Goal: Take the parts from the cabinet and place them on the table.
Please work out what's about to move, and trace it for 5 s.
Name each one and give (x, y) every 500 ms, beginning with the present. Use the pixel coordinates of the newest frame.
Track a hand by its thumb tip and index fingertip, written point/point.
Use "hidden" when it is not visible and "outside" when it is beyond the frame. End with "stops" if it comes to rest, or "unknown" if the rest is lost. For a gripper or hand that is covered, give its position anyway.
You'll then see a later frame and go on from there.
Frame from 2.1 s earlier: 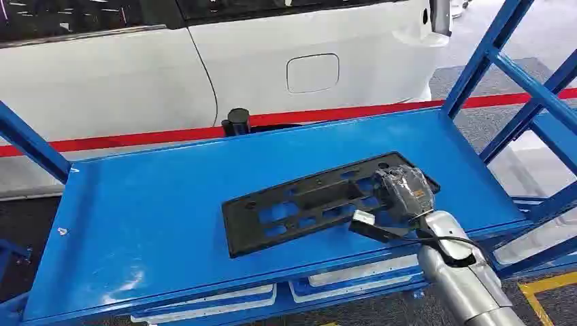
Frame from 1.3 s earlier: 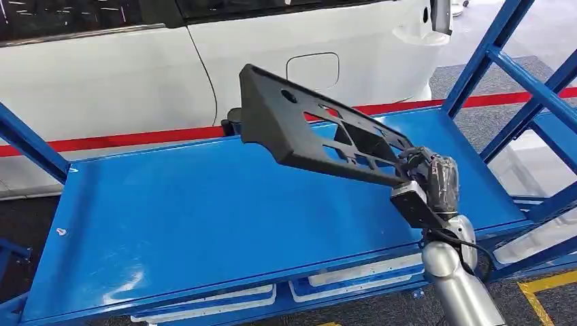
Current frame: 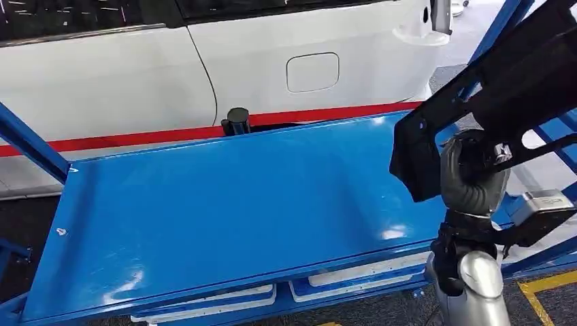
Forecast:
black plastic license plate holder: (518, 92) (532, 114) (532, 132) (537, 131) (538, 133) (545, 144) (553, 160) (558, 174) (554, 186) (546, 196) (529, 197)
five-fingered robot hand: (463, 138)/(480, 147) (458, 147)/(476, 151) (451, 147)/(472, 151) (446, 146)/(467, 150) (445, 146)/(467, 151) (455, 150)/(475, 157) (465, 161)/(483, 167) (473, 173)/(489, 178) (471, 184)/(486, 189) (460, 194)/(474, 200) (439, 198)/(451, 203)

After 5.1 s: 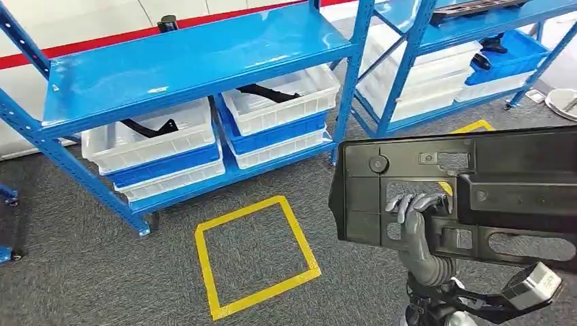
black plastic license plate holder: (526, 197) (505, 194) (508, 196) (512, 196) (515, 194) (514, 195) (516, 195) (517, 195) (516, 195) (521, 196) (525, 198)
five-fingered robot hand: (435, 198)/(446, 204) (416, 202)/(425, 206) (418, 202)/(428, 207) (421, 203)/(431, 209) (423, 202)/(433, 207) (422, 203)/(433, 209) (423, 202)/(434, 207) (423, 200)/(434, 206) (423, 200)/(433, 205) (427, 201)/(437, 206) (432, 202)/(442, 208)

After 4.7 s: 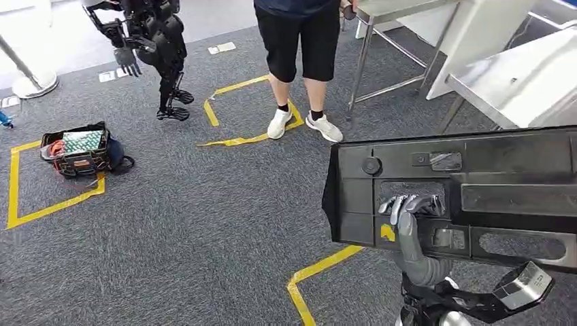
black plastic license plate holder: (524, 197) (526, 199) (529, 202) (529, 202) (534, 204) (537, 205) (539, 206) (537, 205) (537, 206) (540, 209) (542, 211)
five-fingered robot hand: (430, 202)/(441, 207) (433, 202)/(442, 208) (435, 205)/(445, 210) (435, 205)/(445, 209) (439, 207)/(450, 211) (442, 208)/(452, 213) (443, 210)/(454, 214) (442, 210)/(451, 215) (441, 211)/(451, 216) (443, 213)/(454, 217) (445, 215)/(456, 219)

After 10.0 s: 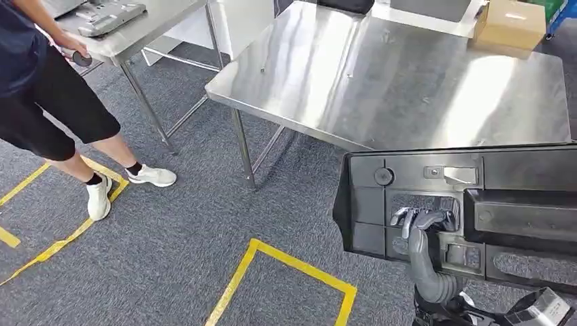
black plastic license plate holder: (537, 212) (536, 213) (535, 211) (534, 210) (534, 209) (533, 208) (532, 207) (531, 205) (529, 203) (531, 205) (533, 206)

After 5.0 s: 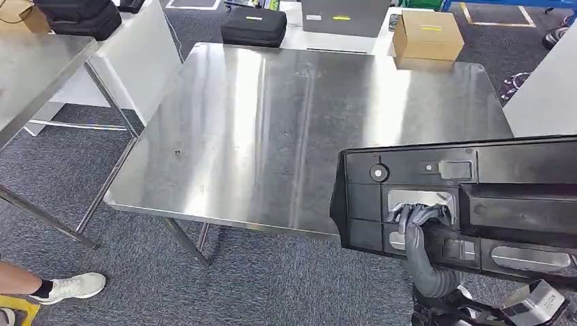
black plastic license plate holder: (533, 206) (532, 206) (531, 207) (531, 207) (530, 208) (517, 203) (465, 189) (349, 146) (205, 133) (169, 163) (213, 146)
five-fingered robot hand: (438, 212)/(448, 216) (437, 213)/(447, 217) (437, 213)/(447, 218) (436, 213)/(446, 218) (435, 214)/(445, 218) (425, 211)/(436, 215) (384, 204)/(396, 208) (300, 192)/(311, 190) (224, 178)/(226, 168) (222, 166)/(214, 151) (255, 140)/(248, 125)

